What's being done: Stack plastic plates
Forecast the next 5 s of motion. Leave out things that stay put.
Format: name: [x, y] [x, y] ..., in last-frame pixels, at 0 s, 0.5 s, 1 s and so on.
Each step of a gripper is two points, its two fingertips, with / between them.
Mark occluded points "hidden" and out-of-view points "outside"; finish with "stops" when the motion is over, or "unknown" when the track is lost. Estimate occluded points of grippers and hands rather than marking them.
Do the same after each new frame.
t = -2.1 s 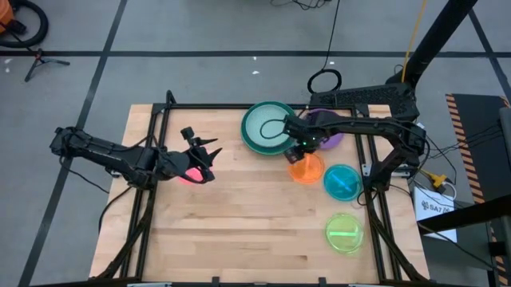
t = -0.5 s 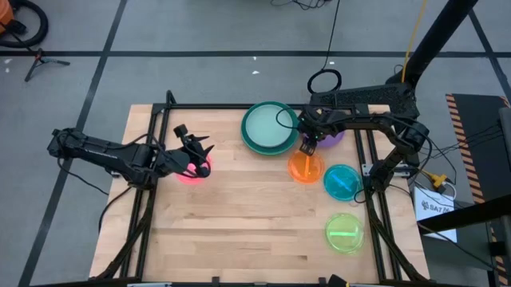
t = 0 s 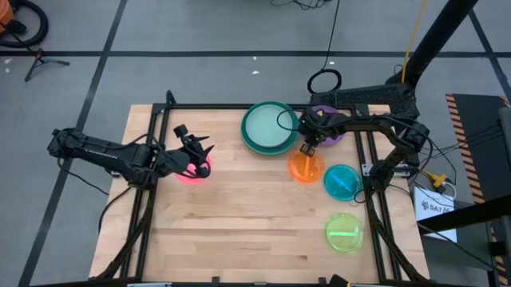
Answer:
purple plate: [323, 125] [327, 112] [309, 100] [278, 115] [269, 123] stops
translucent orange plate: [306, 167] [306, 167] [306, 167] [306, 167] [306, 167] [306, 167] [306, 166] [305, 166] [302, 168] [285, 170] [272, 152]
robot's right gripper: [308, 139]/[309, 138] [313, 127]/[314, 126] [300, 119]/[300, 119] [273, 133]/[273, 133] [268, 137]/[269, 131] [284, 160]/[287, 154] [294, 183]/[297, 178] [294, 182]/[297, 177] [292, 180]/[292, 180] [279, 189]/[279, 189] [270, 171]/[270, 171]

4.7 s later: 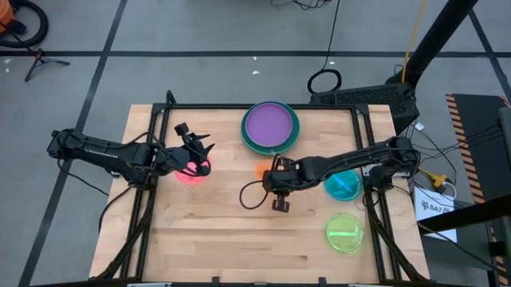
translucent orange plate: [274, 171] [271, 140] [273, 127] [266, 126] stops
translucent blue plate: [343, 183] [343, 183] [343, 183] [343, 183] [343, 183] [343, 183] [343, 183] [343, 182] [339, 179] [323, 168] [298, 151]
robot's right gripper: [273, 186]/[273, 186] [271, 158]/[271, 158] [273, 141]/[273, 140] [269, 141]/[271, 134] [283, 159]/[287, 153] [295, 186]/[300, 180] [326, 188]/[331, 183] [323, 189]/[329, 184] [323, 185]/[323, 185] [321, 180]/[321, 180] [297, 164]/[297, 164]

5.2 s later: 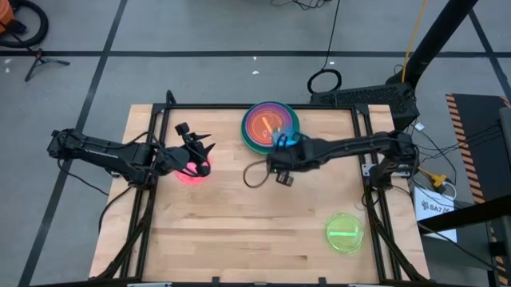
translucent blue plate: [288, 144] [281, 138] [273, 132] [266, 127] stops
translucent pink plate: [192, 167] [192, 167] [192, 167] [192, 167] [192, 167] [192, 167] [192, 167] [192, 167] [194, 166] [205, 164] [233, 150]
robot's left gripper: [212, 135]/[215, 143] [212, 135]/[215, 143] [211, 134]/[215, 143] [211, 135]/[215, 143] [213, 138]/[217, 147] [209, 156]/[214, 162] [205, 175]/[210, 180] [204, 172]/[210, 177] [207, 175]/[208, 176] [214, 175]/[214, 175] [238, 169]/[238, 169]
robot's right gripper: [287, 156]/[287, 156] [272, 141]/[272, 141] [270, 140]/[270, 138] [279, 142]/[281, 136] [288, 169]/[290, 163] [290, 167]/[291, 160] stops

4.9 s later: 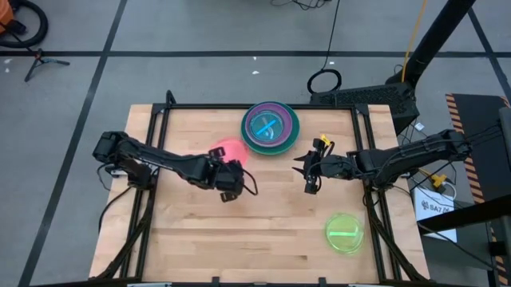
translucent pink plate: [228, 154] [249, 134] [262, 123] [261, 124] [261, 124] [261, 124] [261, 124] [261, 124] [262, 124] [265, 123] [267, 123]
robot's left gripper: [233, 171]/[233, 171] [254, 154]/[254, 154] [263, 135]/[263, 135] [264, 134]/[264, 135] [261, 141]/[261, 143] [244, 143]/[245, 145] [229, 142]/[230, 145] [219, 131]/[221, 134] stops
robot's right gripper: [293, 167]/[294, 160] [293, 167]/[294, 160] [293, 167]/[294, 160] [293, 167]/[294, 159] [293, 167]/[294, 160] [292, 169]/[294, 162] [275, 152]/[278, 146] [259, 125]/[262, 120] [260, 127]/[263, 122] [268, 127]/[270, 122] [276, 131]/[279, 126]

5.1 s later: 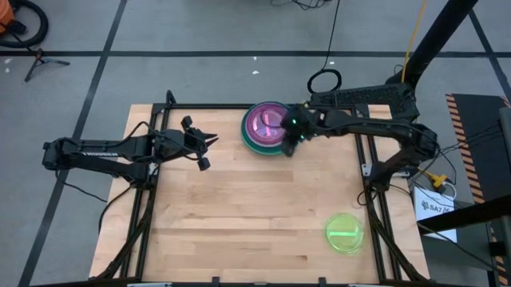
translucent lime green plate: [344, 233] [344, 233] [344, 233] [344, 232] [342, 227] [330, 210] [303, 166] [272, 120] [271, 123] [270, 125] [269, 127]
robot's left gripper: [218, 135]/[219, 138] [217, 136]/[218, 138] [217, 136]/[218, 138] [217, 136]/[218, 138] [217, 136]/[218, 138] [217, 136]/[218, 138] [218, 135]/[219, 137] [218, 134]/[220, 137] [218, 134]/[220, 137] [220, 143]/[221, 146] [211, 166]/[211, 169]
robot's right gripper: [280, 139]/[283, 134] [304, 198]/[309, 194] [320, 232]/[327, 230] [325, 239]/[331, 237] [326, 234]/[327, 233] [320, 220]/[320, 220] [304, 179]/[304, 179] [274, 128]/[274, 128] [274, 127]/[274, 126] [277, 154]/[277, 150] [286, 176]/[286, 172]

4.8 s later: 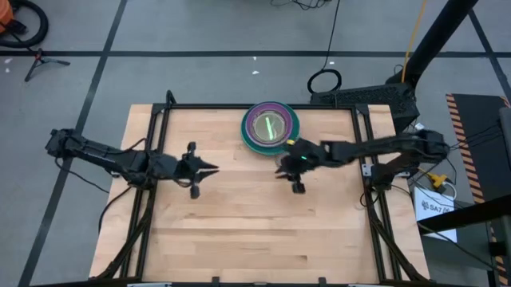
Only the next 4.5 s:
robot's left gripper: [220, 166]/[220, 169] [197, 157]/[197, 160] [187, 150]/[187, 153] [193, 150]/[193, 153] stops
robot's right gripper: [275, 175]/[274, 172] [303, 172]/[303, 168] [321, 165]/[321, 161] [321, 167]/[321, 162] [319, 171]/[319, 167] stops

